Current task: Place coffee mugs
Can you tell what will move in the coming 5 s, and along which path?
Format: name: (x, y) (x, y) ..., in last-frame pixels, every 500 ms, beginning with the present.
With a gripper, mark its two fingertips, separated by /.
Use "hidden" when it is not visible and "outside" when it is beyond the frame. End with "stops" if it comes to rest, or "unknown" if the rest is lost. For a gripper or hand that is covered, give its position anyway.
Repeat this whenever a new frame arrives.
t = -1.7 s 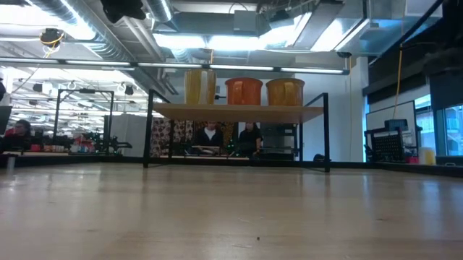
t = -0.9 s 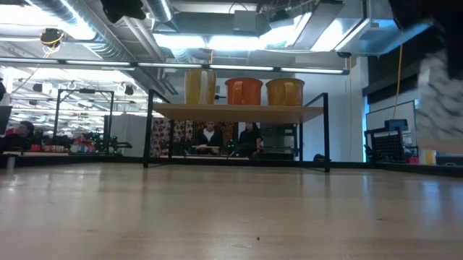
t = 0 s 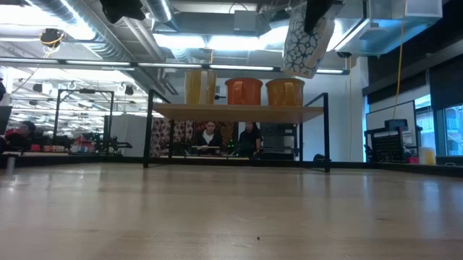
white mug with blue geometric pattern: (307, 42) (304, 62) (302, 82) (298, 82) stops
robot's left gripper: (145, 18)/(142, 8) (145, 18)/(142, 8) (145, 18)/(142, 8) (145, 18)/(142, 8) (145, 18)/(142, 8) (145, 18)/(142, 8) (145, 17)/(142, 7) (142, 12)/(138, 1) stops
robot's right gripper: (307, 35)/(307, 35) (301, 61)/(301, 61) (294, 73)/(294, 73) (290, 74)/(291, 74) (289, 74)/(291, 74) (285, 71)/(289, 72) (271, 11)/(275, 16) outside outside outside outside

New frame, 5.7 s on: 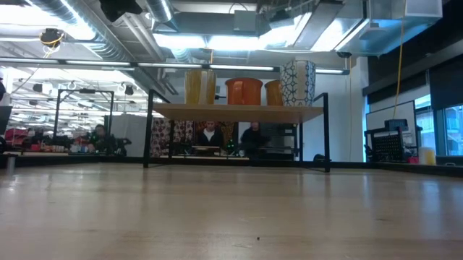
navy mug with white flowers: hidden hidden (326, 62) (294, 65) (261, 67) (255, 72) (262, 78) (254, 81) stops
robot's right gripper: outside outside (322, 37)/(322, 37) (236, 23)/(236, 23) (232, 42)/(232, 42) (249, 59)/(249, 59) (253, 66)/(253, 66) (246, 69)/(250, 70) (240, 68)/(247, 70) (233, 64)/(242, 68) (218, 6)/(228, 19)

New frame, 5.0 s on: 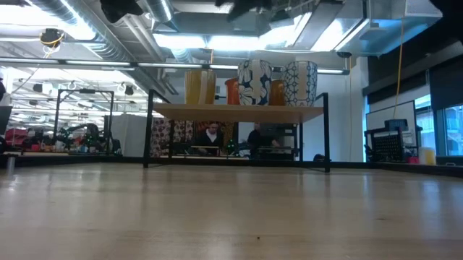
yellow and white patterned mug: hidden hidden hidden hidden hidden (103, 16) (144, 40) (181, 64) (185, 79) (187, 80) (190, 80)
robot's left gripper: (142, 12)/(138, 0) (68, 19)/outside outside outside outside (99, 13)/(98, 12) (168, 17)/(167, 16) (183, 64)/(183, 64) (186, 74)/(186, 73) (192, 78)/(191, 77) (195, 77)/(195, 77)
robot's right gripper: (219, 9)/(229, 22) (258, 45)/(266, 56) (348, 35)/(350, 55) (389, 27)/(384, 51) (383, 32)/(379, 53) (380, 33)/(377, 53) (357, 58)/(362, 70) (334, 75)/(345, 82) stops

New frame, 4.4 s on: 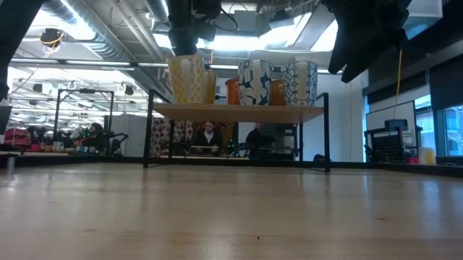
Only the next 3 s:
robot's left gripper: (190, 77)/(190, 77) (196, 78)/(195, 77) (203, 56)/(203, 55) outside outside outside (136, 22)/(135, 21)
robot's right gripper: (332, 74)/(344, 82) (332, 75)/(344, 82) (334, 75)/(345, 83) outside/(317, 14) (354, 12)/(351, 20) (356, 23)/(350, 31) (364, 37)/(359, 44)

